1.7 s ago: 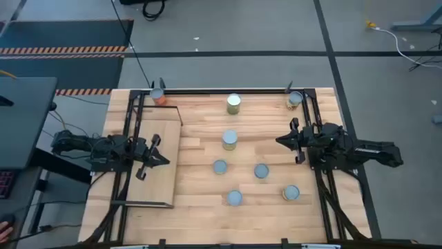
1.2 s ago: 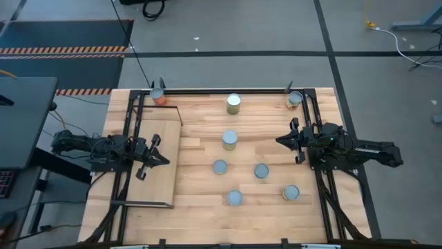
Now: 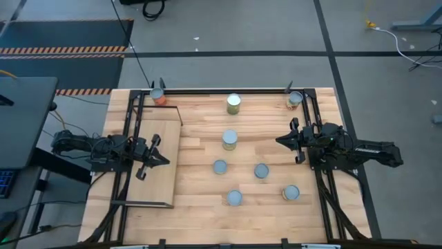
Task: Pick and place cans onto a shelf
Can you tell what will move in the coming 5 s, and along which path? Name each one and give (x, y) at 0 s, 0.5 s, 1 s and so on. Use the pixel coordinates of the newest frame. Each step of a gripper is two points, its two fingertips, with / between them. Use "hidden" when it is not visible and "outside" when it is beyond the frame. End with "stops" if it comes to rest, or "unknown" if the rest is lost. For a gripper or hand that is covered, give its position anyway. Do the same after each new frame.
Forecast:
red-labelled can: (158, 97) (158, 97) (158, 97) (158, 97) (158, 97) (158, 97) (158, 97) (159, 97) (162, 96) (165, 92) (160, 106)
robot's left gripper: (170, 162)/(169, 163) (170, 162)/(169, 163) (170, 150)/(170, 151) (169, 89)/(169, 89) (154, 69)/(159, 70) (151, 86)/(165, 85) (150, 90)/(164, 88) (151, 96)/(165, 93) (157, 92)/(168, 91) (162, 83)/(173, 84) (156, 101)/(168, 106)

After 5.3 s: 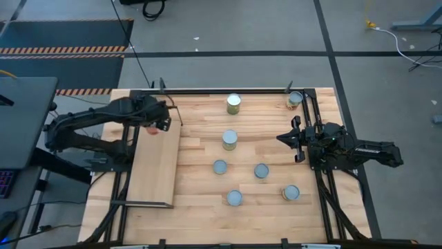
robot's left gripper: (148, 116)/(161, 120) (146, 123)/(158, 125) (141, 121)/(153, 122) (139, 122)/(155, 123) (141, 109)/(157, 110) (177, 91)/(186, 94) (180, 96)/(188, 106) (171, 110)/(176, 125) (172, 119)/(173, 136) (181, 122)/(183, 139) (181, 114)/(186, 130)
robot's right gripper: (277, 138)/(277, 136) (277, 136)/(277, 135) (278, 135)/(278, 134) (278, 135)/(278, 134) (278, 135)/(278, 134) (285, 122)/(284, 122) (270, 140)/(270, 140) (253, 156)/(253, 154) (246, 173)/(251, 163) (275, 112)/(291, 114) (286, 96)/(300, 103)

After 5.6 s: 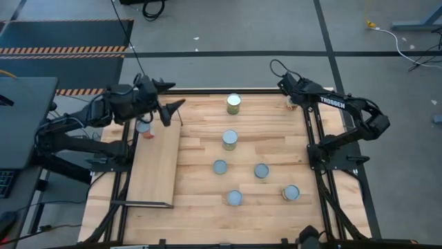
can with patterned label: (294, 100) (292, 101) (290, 101) hidden hidden hidden (280, 129) (275, 125) (230, 102) (189, 136) (190, 143)
robot's left gripper: (176, 84)/(185, 100) (174, 79)/(184, 94) (174, 78)/(184, 93) (166, 77)/(176, 92) (152, 77)/(161, 91) (157, 82)/(166, 96) (159, 82)/(166, 96) (162, 83)/(168, 99) (160, 91)/(165, 106) (157, 105)/(157, 120) (158, 110)/(159, 126)
robot's right gripper: (291, 92)/(303, 101) (288, 93)/(298, 102) (281, 94)/(294, 100) (269, 106)/(281, 112) (261, 116)/(274, 115) (277, 136)/(278, 122) (269, 134)/(275, 120) (266, 130)/(274, 121) (223, 104)/(230, 94) (185, 140)/(192, 129) (181, 159)/(186, 147)

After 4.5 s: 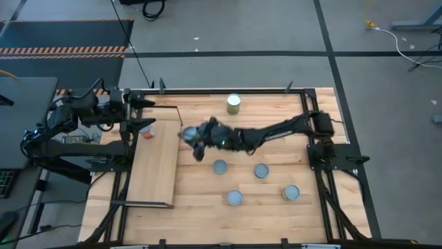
can with patterned label: (189, 136) (190, 143) (191, 151) (191, 156) (191, 156) (191, 156) (192, 156) (194, 157) (190, 150) (173, 131) (169, 128)
robot's left gripper: (157, 105)/(157, 120) (158, 110)/(159, 126) (159, 108)/(161, 124) (161, 116)/(167, 130) (175, 135)/(178, 150) (181, 147)/(183, 162) (191, 149)/(194, 163) (198, 148)/(200, 163) (194, 147)/(195, 159) (170, 121)/(176, 132) (166, 120)/(175, 129)
robot's right gripper: (185, 140)/(192, 129) (181, 159)/(186, 147) (184, 159)/(190, 144) (203, 137)/(212, 120) (230, 106)/(242, 90) (230, 104)/(241, 88) (227, 127)/(236, 111) (229, 130)/(239, 114) (228, 129)/(239, 113) (221, 134)/(233, 121) (218, 136)/(229, 123)

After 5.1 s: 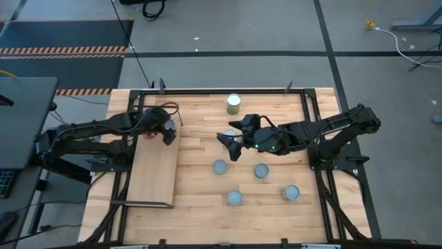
tall yellowish can: (229, 140) (229, 140) (229, 140) (229, 140) (226, 143) (219, 151) (216, 153) (214, 156) stops
robot's left gripper: (166, 121)/(175, 131) (165, 119)/(174, 130) (166, 111)/(175, 124) (179, 122)/(181, 137) (165, 138)/(169, 152) (175, 147)/(176, 161) (171, 154)/(171, 172) (190, 153)/(191, 171) (201, 149)/(202, 164) (198, 154)/(199, 168) (204, 151)/(206, 166)
robot's right gripper: (217, 136)/(229, 123) (217, 132)/(229, 118) (232, 133)/(243, 117) (241, 124)/(250, 108) (228, 134)/(234, 120) (229, 138)/(234, 123) (213, 146)/(220, 133) (224, 135)/(231, 120) (241, 126)/(250, 111) (245, 131)/(253, 116) (245, 131)/(254, 116)

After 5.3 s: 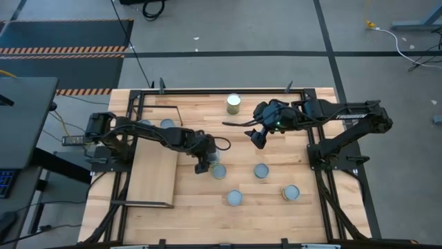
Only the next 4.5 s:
tall yellowish can: (213, 158) hidden hidden hidden hidden hidden hidden hidden (141, 151) (141, 151)
robot's left gripper: (209, 148)/(210, 165) (216, 148)/(217, 163) (199, 141)/(200, 156) (151, 136)/(156, 149) (143, 139)/(150, 151) (143, 138)/(149, 152) (142, 141)/(148, 155) (141, 139)/(147, 154) (168, 124)/(172, 138) (174, 106)/(182, 119)
robot's right gripper: (245, 133)/(253, 118) (245, 140)/(253, 125) (244, 138)/(254, 124) (242, 138)/(251, 124) (240, 138)/(250, 125) (238, 145)/(246, 130) (228, 160)/(235, 145) (214, 155)/(222, 140) (220, 115)/(233, 106) (228, 111)/(237, 97)

